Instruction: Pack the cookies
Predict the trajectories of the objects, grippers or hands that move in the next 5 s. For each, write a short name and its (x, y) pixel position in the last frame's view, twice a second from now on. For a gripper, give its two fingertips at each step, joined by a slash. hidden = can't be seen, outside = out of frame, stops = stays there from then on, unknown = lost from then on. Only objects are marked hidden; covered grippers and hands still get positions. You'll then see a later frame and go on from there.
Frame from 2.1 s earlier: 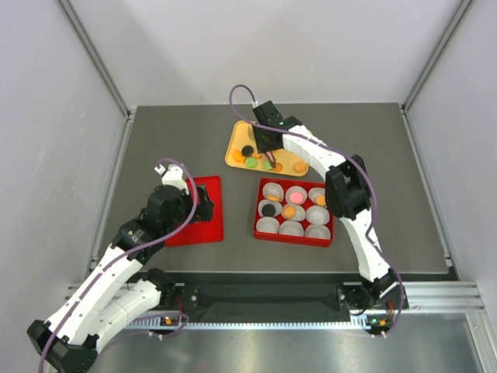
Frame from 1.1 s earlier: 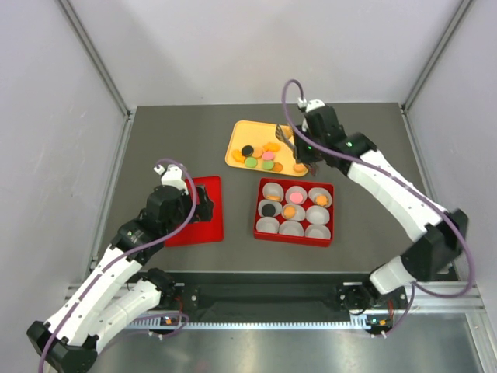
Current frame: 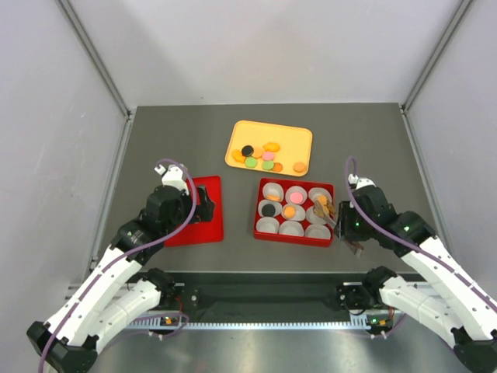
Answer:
round orange cookie: (324, 207) (318, 214) stops
round pink cookie: (269, 155) (269, 155) (269, 155) (269, 155) (269, 155) (269, 155) (269, 155) (269, 155) (270, 155) (270, 153) (274, 145)
metal tongs: (339, 227) (335, 232) (335, 232) (332, 208) (283, 153) (279, 155) (279, 160) (280, 162) (280, 162) (281, 161) (289, 159)
robot's right gripper: (336, 231)/(345, 230) (333, 235)/(341, 235) (331, 233)/(343, 234) (326, 209)/(338, 209) (277, 156)/(288, 154) (275, 158)/(286, 156) (275, 167)/(286, 165) (275, 169)/(286, 166) (276, 169)/(286, 167) (279, 168)/(286, 166) (287, 158)/(295, 156)

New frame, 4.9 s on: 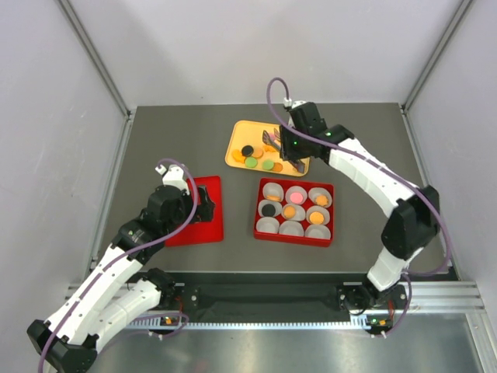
round pink cookie: (272, 138) (282, 169) (274, 207) (271, 220) (269, 222) (267, 224) stops
metal tongs: (285, 151) (303, 187) (297, 222) (296, 233) (295, 235) (294, 236) (294, 236) (293, 227) (291, 179) (289, 158) (286, 157)
robot's right gripper: (283, 155)/(291, 154) (300, 194)/(308, 192) (297, 228)/(304, 225) (295, 238)/(303, 236) (294, 239)/(301, 237) (292, 242)/(301, 238) (292, 242)/(301, 238) (294, 240)/(304, 236) (295, 175)/(306, 173) (291, 164)/(302, 162) (285, 166)/(297, 162)

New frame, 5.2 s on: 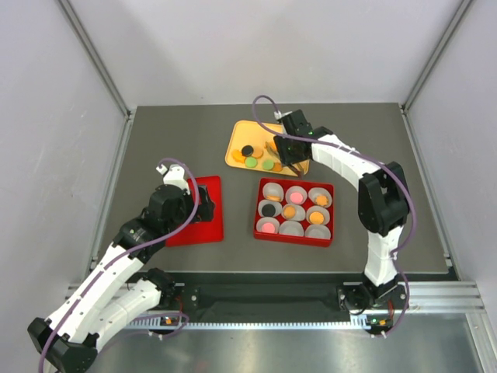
orange fish-shaped cookie: (272, 146) (273, 145) (281, 129) (292, 152) (293, 192) (292, 216) (292, 224) (293, 227) stops
metal tongs: (285, 157) (286, 155) (295, 141) (310, 169) (316, 209) (316, 231) (318, 237) (319, 239) (320, 239) (319, 235) (313, 213)
robot's right gripper: (284, 163)/(295, 160) (285, 161)/(291, 159) (293, 148)/(300, 146) (312, 176)/(319, 174) (313, 218)/(320, 216) (316, 237)/(322, 236) (318, 242)/(324, 240) (319, 244)/(326, 242) (318, 245)/(327, 242) (319, 245)/(328, 242) (313, 222)/(323, 219)

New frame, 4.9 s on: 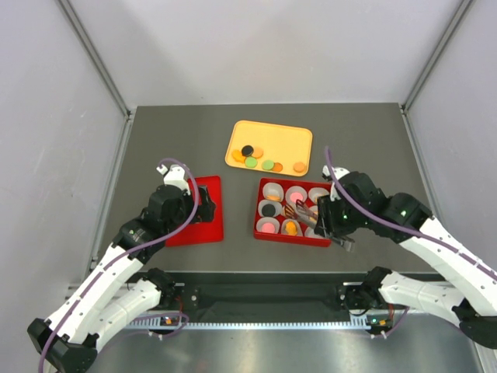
round orange cookie: (258, 152) (258, 152) (258, 152) (258, 152) (258, 152) (256, 151) (254, 150) (255, 149) (259, 147) (263, 139) (276, 150)
metal tongs: (318, 225) (301, 184) (286, 164) (284, 162) (279, 160) (272, 159) (266, 157) (267, 157) (271, 153) (276, 147) (292, 159)
robot's left gripper: (187, 205)/(214, 205) (187, 206)/(214, 205) (186, 208)/(213, 206) (187, 202)/(214, 195) (188, 203)/(215, 196) (188, 201)/(215, 194) stops
robot's right gripper: (316, 230)/(326, 227) (300, 189)/(310, 186) (283, 169)/(292, 167) (282, 167)/(291, 165) (277, 167)/(287, 164) (271, 166)/(280, 163) (265, 163)/(274, 159) (265, 164)/(273, 161) (268, 160)/(276, 158) (273, 151)/(280, 149) (287, 155)/(295, 153)

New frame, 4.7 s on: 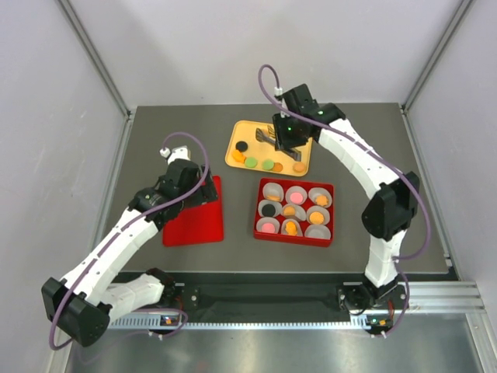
round orange cookie: (266, 134) (287, 166) (308, 196) (317, 214) (319, 226) (317, 230) stops
metal tongs: (280, 142) (304, 176) (328, 208) (337, 227) (340, 238) (341, 240) (341, 240) (340, 240) (340, 240) (337, 205) (344, 173)
robot's left gripper: (187, 198)/(214, 191) (191, 197)/(217, 190) (194, 199)/(220, 192) (195, 201)/(221, 194) (194, 202)/(220, 195) (194, 203)/(220, 196) (194, 203)/(220, 196) (194, 203)/(220, 196) (194, 204)/(220, 197) (194, 204)/(220, 197) (198, 199)/(223, 192)
robot's right gripper: (278, 148)/(286, 146) (298, 169)/(306, 167) (326, 211)/(335, 211) (337, 231)/(346, 231) (339, 242)/(348, 242) (340, 243)/(348, 244) (339, 244)/(349, 244) (338, 244)/(349, 244) (337, 243)/(349, 244) (329, 222)/(341, 223) (349, 158)/(359, 162)

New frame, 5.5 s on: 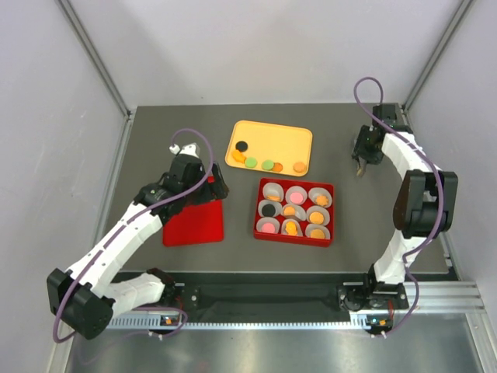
metal tongs: (362, 156) (361, 159) (356, 163) (353, 166) stops
red square lid: (193, 211) (193, 211) (193, 211) (193, 211) (193, 211) (193, 211) (198, 203) (204, 193) (210, 189) (216, 186) (217, 183)
robot's left gripper: (201, 196)/(227, 190) (202, 198)/(227, 192) (202, 200)/(228, 193) (184, 196)/(207, 187) (163, 200)/(179, 191) (159, 208)/(170, 202) (166, 200)/(166, 200) (172, 194)/(172, 194) (175, 190)/(175, 190) (183, 187)/(183, 187) (186, 181)/(194, 178)
robot's right gripper: (355, 158)/(366, 162) (353, 158)/(369, 164) (350, 158)/(370, 164) (346, 155)/(367, 162) (310, 149)/(331, 151) (304, 158)/(324, 160) (291, 163)/(311, 163) (251, 168)/(268, 164) (230, 180)/(246, 176) (223, 176)/(233, 175) (228, 170)/(229, 170)

